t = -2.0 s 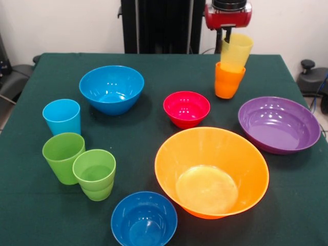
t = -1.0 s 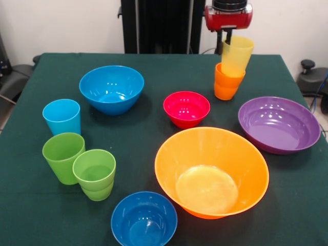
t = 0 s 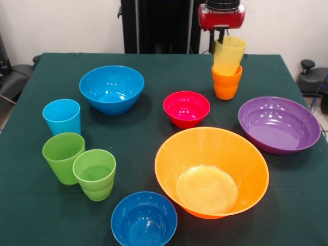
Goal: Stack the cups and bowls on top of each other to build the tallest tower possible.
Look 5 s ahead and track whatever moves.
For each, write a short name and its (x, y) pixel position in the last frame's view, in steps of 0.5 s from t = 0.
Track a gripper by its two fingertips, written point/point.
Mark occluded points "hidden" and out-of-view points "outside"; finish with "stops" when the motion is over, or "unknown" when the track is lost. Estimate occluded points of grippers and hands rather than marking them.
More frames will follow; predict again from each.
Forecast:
translucent yellow cup: (229, 56) (232, 59) (234, 59) (236, 60) (232, 60) (227, 62) (226, 63) (229, 64) (233, 65) (236, 67) (235, 71)
orange cup: (227, 81) (228, 82) (228, 82) (229, 82) (229, 78) (224, 79) (224, 80) (227, 82) (230, 82) (232, 83) (232, 88)
gripper: (218, 56)/(218, 56) (221, 58)/(221, 58) (223, 58)/(223, 58) (223, 58)/(223, 58) (218, 59)/(218, 59) (214, 60)/(214, 60) (215, 61)/(215, 61) (220, 62)/(220, 62) (223, 63)/(223, 63) (224, 67)/(224, 67) (220, 71)/(220, 71)

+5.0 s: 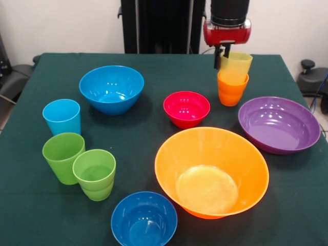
translucent yellow cup: (235, 71) (232, 74) (229, 73) (230, 73) (231, 74) (231, 75) (231, 75) (231, 75) (229, 78) stops
orange cup: (232, 88) (229, 92) (227, 92) (227, 90) (228, 89) (228, 89) (228, 90) (228, 90) stops
gripper: (222, 69)/(222, 69) (219, 72)/(219, 72) (216, 71)/(216, 71) (218, 71)/(218, 71) (218, 73)/(218, 73) (218, 73)/(218, 73) (218, 74)/(218, 74) (218, 74)/(218, 74) (226, 74)/(210, 75) (226, 75)/(210, 75) (229, 72)/(212, 73)

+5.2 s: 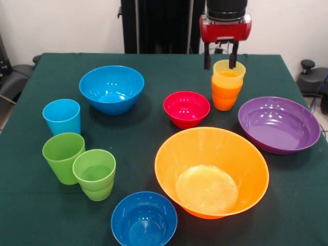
gripper: (231, 68)/(213, 68) (224, 52)/(205, 52) (202, 45)/(182, 44) (193, 55)/(173, 54) (192, 67)/(173, 67) (192, 76)/(174, 76) (188, 84)/(170, 84) (175, 89)/(156, 89) (152, 88)/(133, 89) (141, 96)/(120, 97) (133, 100)/(111, 101)

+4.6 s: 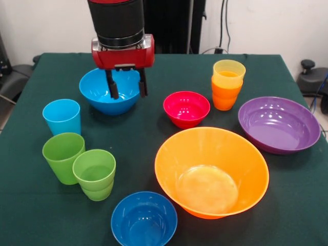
smooth green cup: (65, 158) (65, 158) (65, 158) (65, 158) (65, 158) (65, 158) (65, 158) (65, 158) (65, 158) (63, 157) (54, 155)
gripper: (141, 97)/(120, 98) (128, 101)/(105, 103) (98, 101)/(75, 102) (77, 109)/(56, 109) (85, 119)/(64, 120) (97, 125)/(75, 127) (96, 131)/(75, 133) (92, 138)/(71, 140) (89, 147)/(69, 149) (86, 154)/(66, 156) (75, 155)/(75, 155)

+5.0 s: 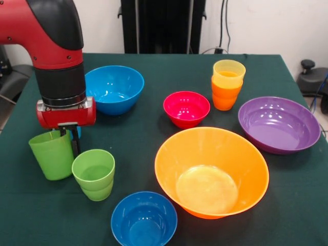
translucent yellow cup: (228, 79) (228, 79) (228, 79) (228, 79) (228, 79) (228, 79) (228, 79) (228, 79) (228, 79) (226, 78) (218, 71)
orange cup: (227, 92) (227, 92) (227, 92) (227, 92) (227, 92) (227, 92) (227, 92) (227, 92) (227, 92) (225, 91) (218, 85)
smooth green cup: (53, 155) (53, 153) (62, 125) (82, 99) (122, 82) (157, 63) (176, 41) (192, 25) (211, 25) (221, 41) (216, 45)
gripper: (75, 155)/(75, 155) (76, 152)/(76, 152) (82, 126)/(82, 126) (99, 101)/(99, 101) (142, 85)/(142, 85) (179, 66)/(179, 66) (196, 42)/(196, 42) (209, 27)/(209, 27) (230, 30)/(230, 30) (236, 46)/(236, 46) (229, 53)/(229, 53)

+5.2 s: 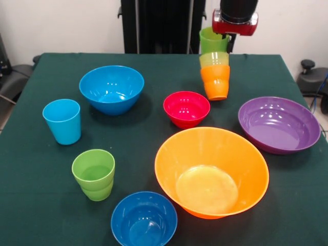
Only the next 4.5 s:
translucent yellow cup: (215, 69) (216, 70) (218, 72) (221, 77) (223, 81) (223, 81) (225, 81) (226, 81) (224, 82) (221, 83)
orange cup: (216, 83) (217, 84) (218, 86) (220, 90) (222, 93) (222, 93) (223, 93) (223, 92) (221, 92) (219, 93)
smooth green cup: (214, 47) (216, 48) (218, 50) (220, 53) (222, 56) (222, 59) (225, 64) (227, 65) (225, 66) (222, 67)
gripper: (227, 54)/(227, 54) (229, 53)/(229, 53) (233, 54)/(233, 54) (235, 58)/(235, 58) (237, 62)/(237, 62) (237, 64)/(237, 64) (240, 70)/(240, 70) (244, 73)/(244, 73) (240, 76)/(240, 76) (236, 77)/(236, 77)

